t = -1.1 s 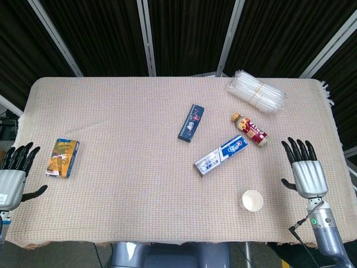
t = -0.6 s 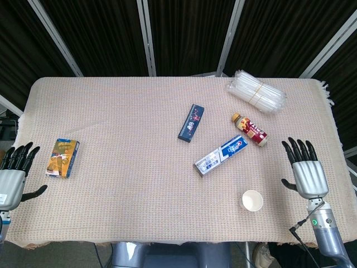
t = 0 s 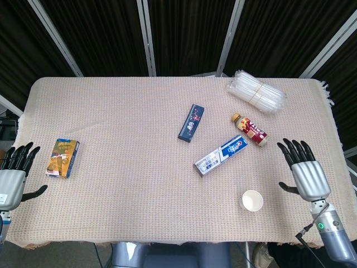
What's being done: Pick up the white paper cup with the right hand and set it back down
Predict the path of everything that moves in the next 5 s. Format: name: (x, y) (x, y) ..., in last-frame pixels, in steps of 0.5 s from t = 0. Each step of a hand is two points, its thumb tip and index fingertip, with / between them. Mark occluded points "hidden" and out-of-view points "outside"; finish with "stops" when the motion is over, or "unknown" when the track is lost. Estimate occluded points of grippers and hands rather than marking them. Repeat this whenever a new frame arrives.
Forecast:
white paper cup: (252, 201) (252, 201) (252, 201) (251, 201) (251, 201) (249, 198) (249, 182) (252, 174) (260, 163) (262, 158) (261, 157)
right robot hand: (279, 183)/(278, 143) (267, 216)/(254, 177) (254, 217)/(241, 186) (250, 214)/(238, 186) (253, 211)/(244, 188) (251, 204)/(247, 190) (250, 188)/(247, 175) (256, 179)/(253, 164) (266, 176)/(263, 152) (268, 173)/(264, 147) (263, 169)/(259, 147)

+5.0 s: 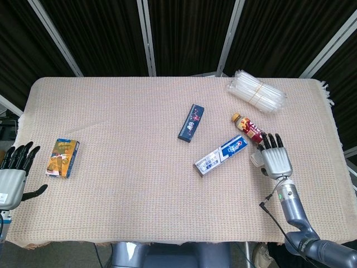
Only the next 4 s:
white paper cup: (261, 157) (261, 159) (258, 162) (256, 168) (258, 172) (266, 172) (273, 174) stops
right robot hand: (262, 169)/(259, 147) (261, 168)/(257, 148) (256, 169)/(254, 154) (251, 177)/(254, 162) (252, 179)/(257, 164) (261, 178)/(267, 163) (270, 179)/(277, 161) (273, 178)/(287, 145) (276, 173)/(284, 132)

